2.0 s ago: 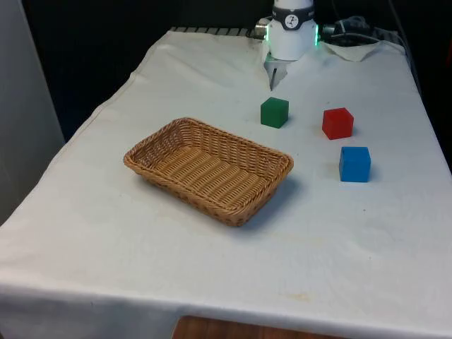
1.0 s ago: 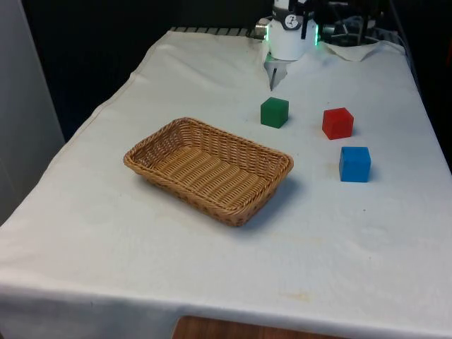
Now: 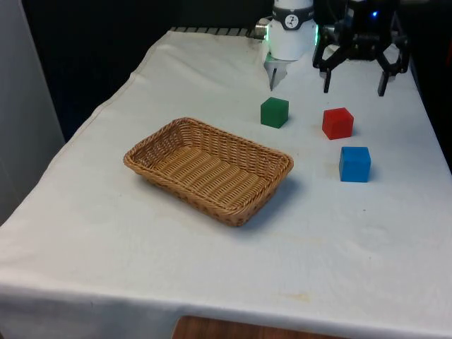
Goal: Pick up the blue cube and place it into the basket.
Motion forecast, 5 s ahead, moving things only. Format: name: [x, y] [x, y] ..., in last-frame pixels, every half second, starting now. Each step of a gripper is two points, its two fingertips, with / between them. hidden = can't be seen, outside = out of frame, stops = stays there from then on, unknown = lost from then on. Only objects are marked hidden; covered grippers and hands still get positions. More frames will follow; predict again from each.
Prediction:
blue cube: [355, 165] [355, 165] [355, 165] [355, 165] [355, 165] [355, 165] [355, 165] [355, 164] [356, 164] [354, 155] [353, 140]
black two-finger gripper: [326, 92]/[381, 95] [328, 108]/[382, 110] [334, 128]/[386, 128] [335, 141]/[387, 141] [336, 153]/[386, 153] [333, 160]/[383, 159] [335, 166]/[377, 165] [338, 168]/[373, 167] [339, 168]/[371, 167] [337, 160]/[369, 158] [336, 145]/[369, 144]

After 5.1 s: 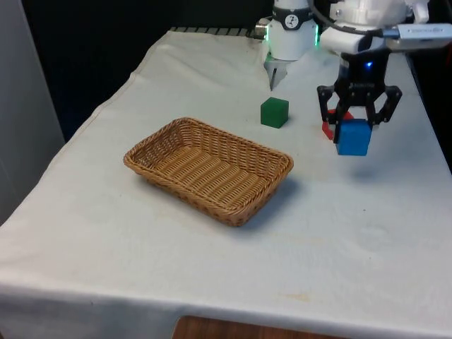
blue cube: [353, 137] [350, 112] [347, 87] [333, 72] [299, 75] [263, 84] [233, 95] [215, 121] [207, 147] [202, 162] [204, 165]
black two-finger gripper: [335, 142]/[369, 141] [331, 117]/[366, 117] [327, 92]/[364, 93] [312, 76]/[350, 79] [280, 79]/[316, 83] [245, 88]/[279, 93] [215, 99]/[249, 104] [199, 123]/[231, 128] [192, 149]/[222, 154] [187, 163]/[218, 168] [189, 167]/[220, 171]

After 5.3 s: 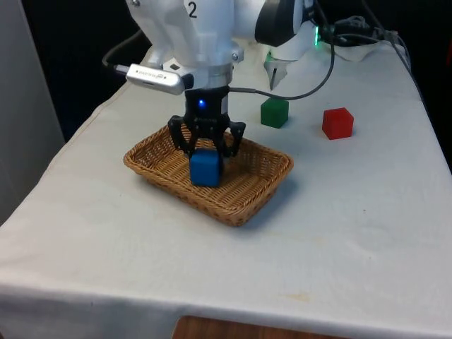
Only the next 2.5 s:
black two-finger gripper: [190, 169]/[221, 172] [189, 170]/[225, 174] [185, 167]/[230, 172] [177, 150]/[226, 155] [172, 127]/[221, 131] [166, 101]/[218, 105]

